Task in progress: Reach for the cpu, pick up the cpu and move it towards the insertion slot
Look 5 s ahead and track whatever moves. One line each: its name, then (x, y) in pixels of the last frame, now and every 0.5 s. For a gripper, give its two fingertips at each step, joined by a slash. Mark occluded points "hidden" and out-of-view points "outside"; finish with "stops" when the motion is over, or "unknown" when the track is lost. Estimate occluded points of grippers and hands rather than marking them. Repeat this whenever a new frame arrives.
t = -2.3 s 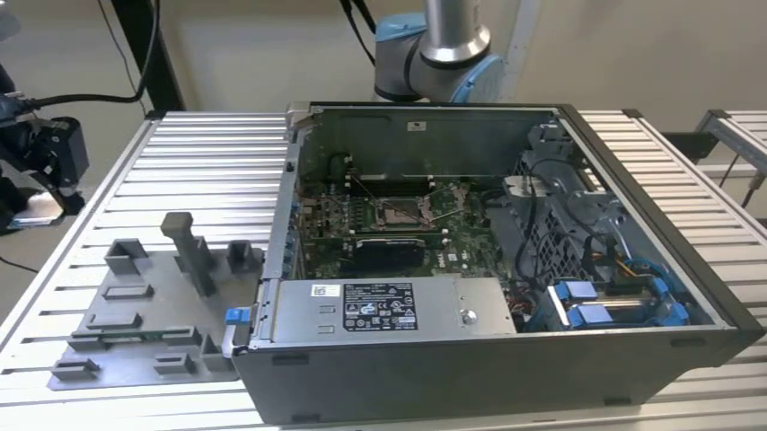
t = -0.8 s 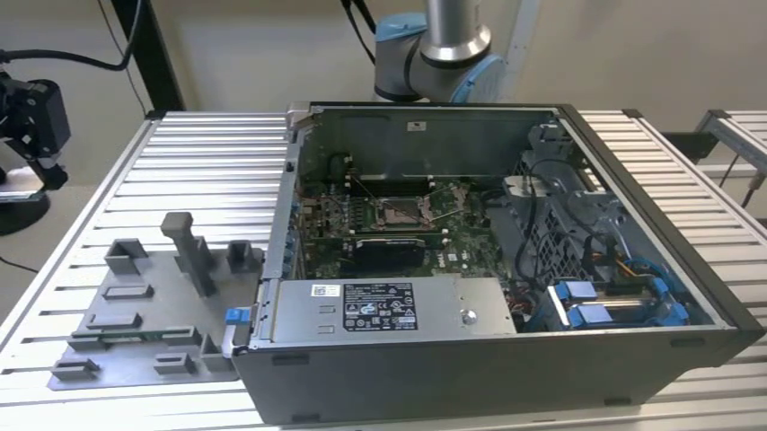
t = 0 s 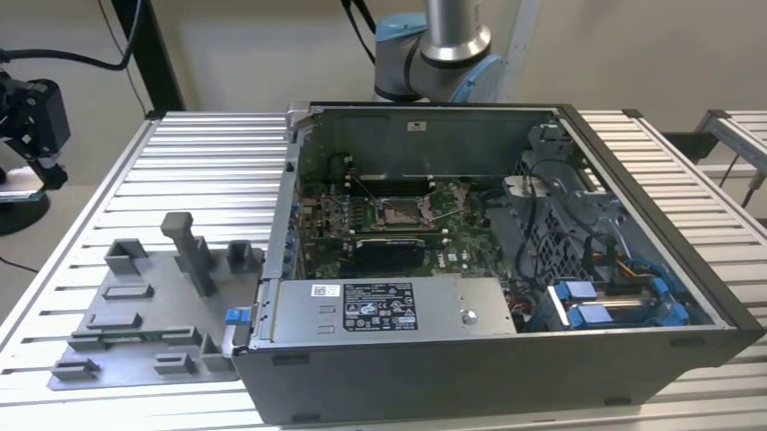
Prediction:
square silver CPU chip: (18, 184) (18, 184) (25, 184) (35, 184) (48, 184) (62, 183) (77, 182) (94, 182) (112, 181) (129, 181) (146, 181)
gripper: (42, 184)/(42, 184) (42, 184)/(42, 184) (48, 184)/(48, 184) (59, 183)/(59, 183) (71, 183)/(71, 183) (84, 183)/(84, 183) (99, 183)/(99, 183) (113, 182)/(113, 182) (127, 182)/(127, 182) (144, 181)/(144, 181) (164, 181)/(164, 181)

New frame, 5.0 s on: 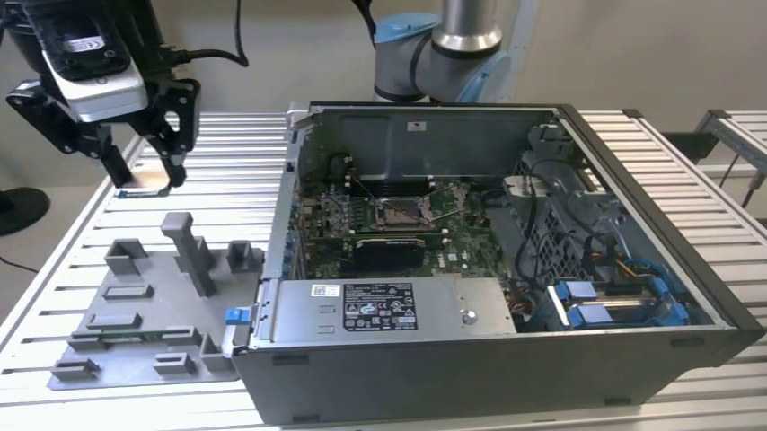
square silver CPU chip: (146, 181) (169, 181) (180, 180) (194, 180) (209, 179) (228, 178) (247, 177) (268, 176) (288, 176) (308, 175) (329, 175)
gripper: (164, 181)/(164, 181) (184, 180)/(184, 180) (196, 180)/(196, 180) (207, 180)/(207, 180) (223, 179)/(223, 179) (242, 179)/(242, 179) (260, 178)/(260, 178) (278, 178)/(278, 178) (298, 177)/(298, 177) (318, 177)/(318, 177) (338, 176)/(338, 176)

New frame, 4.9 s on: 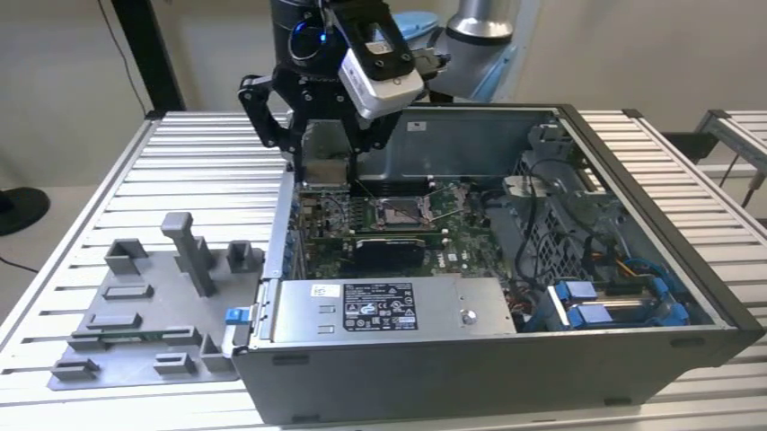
square silver CPU chip: (325, 175) (345, 174) (365, 174) (388, 173) (412, 172) (423, 172) (433, 172) (435, 171) (432, 164) (429, 157) (426, 149)
gripper: (334, 176)/(334, 176) (353, 176)/(353, 176) (375, 175)/(375, 175) (396, 175)/(396, 175) (417, 174)/(417, 174) (435, 174)/(435, 174) (438, 174)/(438, 174) (439, 174)/(439, 174) (438, 170)/(438, 170) (435, 161)/(435, 161) (432, 151)/(432, 151)

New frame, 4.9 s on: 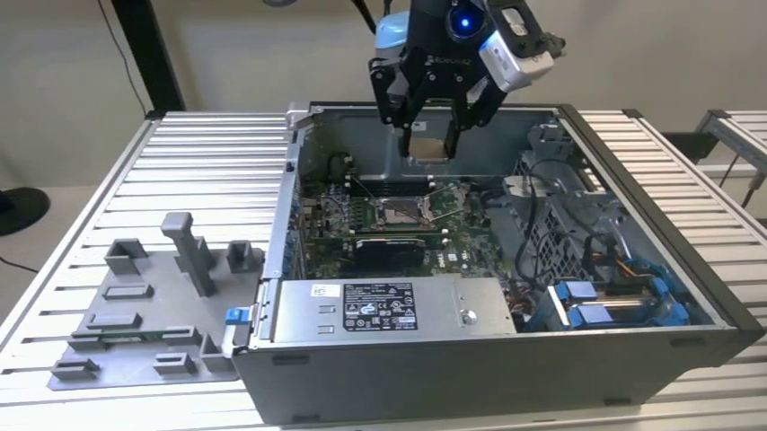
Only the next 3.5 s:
square silver CPU chip: (427, 151) (424, 143) (422, 135) (419, 127) (417, 119) (415, 114) stops
gripper: (432, 153)/(432, 153) (429, 144)/(429, 144) (426, 135)/(426, 135) (423, 126)/(423, 126) (421, 120)/(421, 120) (420, 116)/(420, 116) stops

